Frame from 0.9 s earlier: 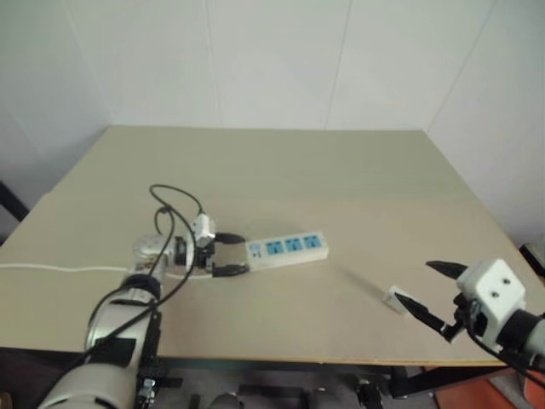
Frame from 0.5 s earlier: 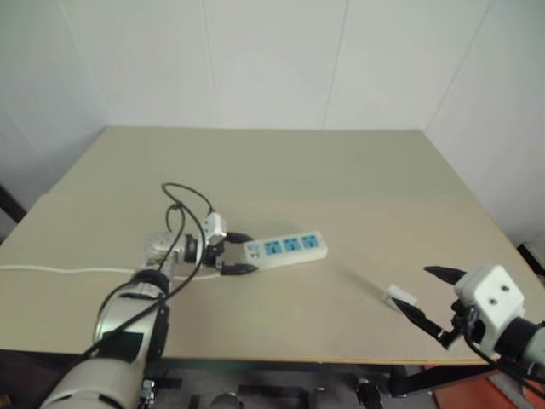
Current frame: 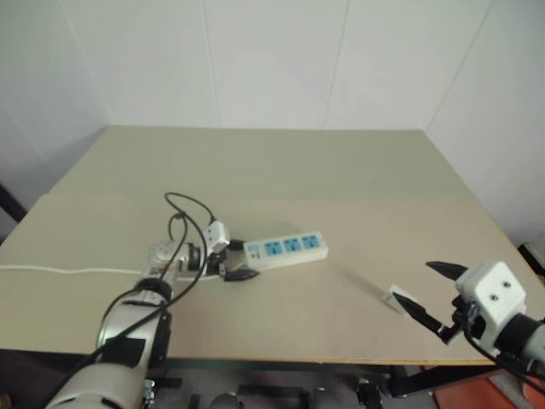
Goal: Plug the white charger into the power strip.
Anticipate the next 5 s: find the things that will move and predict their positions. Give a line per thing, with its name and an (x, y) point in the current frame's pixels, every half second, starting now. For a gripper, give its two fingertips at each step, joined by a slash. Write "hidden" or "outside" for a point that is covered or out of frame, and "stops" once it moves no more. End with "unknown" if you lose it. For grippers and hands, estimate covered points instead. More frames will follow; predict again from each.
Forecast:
white power strip with blue sockets: (286, 251) (285, 253) (288, 263) (290, 273) (293, 281) (294, 289) (293, 292) (292, 290) (291, 286) (286, 288) (282, 290)
white charger: (400, 300) (400, 300) (401, 300) (402, 301) (403, 301) (403, 301) (402, 300) (385, 280) (317, 223) (290, 245) (267, 263)
left gripper: (253, 245)/(260, 273) (259, 243)/(268, 271) (261, 250)/(268, 279) (262, 257)/(268, 288) (264, 263)/(269, 295) (266, 269)/(268, 302) (266, 271)/(267, 305) (264, 269)/(266, 302) (262, 267)/(268, 300) (256, 269)/(262, 302) (252, 271)/(258, 304)
right gripper: (425, 263)/(392, 292) (424, 264)/(391, 293) (419, 268)/(392, 299) (415, 271)/(392, 305) (405, 274)/(387, 310) (400, 273)/(384, 303) (396, 278)/(381, 299) (381, 265)/(368, 278) (319, 209)/(309, 223) (290, 231)/(283, 246) (265, 250)/(260, 265)

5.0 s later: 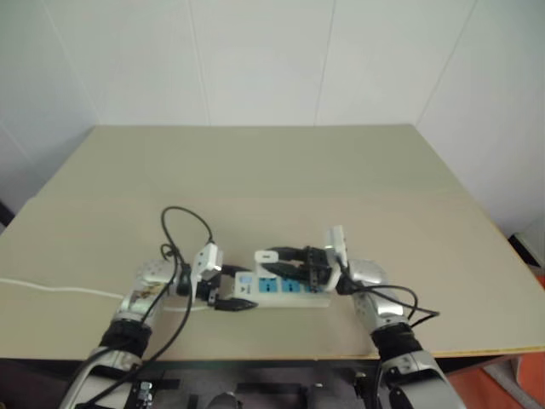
white power strip with blue sockets: (282, 290) (279, 291) (278, 292) (275, 291) (272, 293) (268, 295) (268, 297) (272, 297) (277, 294) stops
white charger: (267, 263) (262, 267) (263, 273) (260, 273) (257, 276) (254, 279) (254, 280) (258, 281) (262, 279) stops
left gripper: (252, 271)/(258, 304) (250, 273)/(255, 306) (249, 274)/(255, 308) (245, 274)/(252, 307) (242, 277)/(249, 310) (239, 279)/(246, 312) (241, 280)/(247, 314) (249, 277)/(251, 314) (206, 258)/(203, 297) (177, 275)/(171, 318) (190, 272)/(186, 314)
right gripper: (265, 250)/(260, 265) (261, 254)/(257, 268) (261, 259)/(258, 274) (258, 259)/(255, 274) (255, 263)/(252, 278) (252, 266)/(248, 282) (251, 267)/(248, 292) (254, 262)/(250, 299) (284, 261)/(282, 297) (349, 250)/(354, 291) (364, 256)/(368, 293)

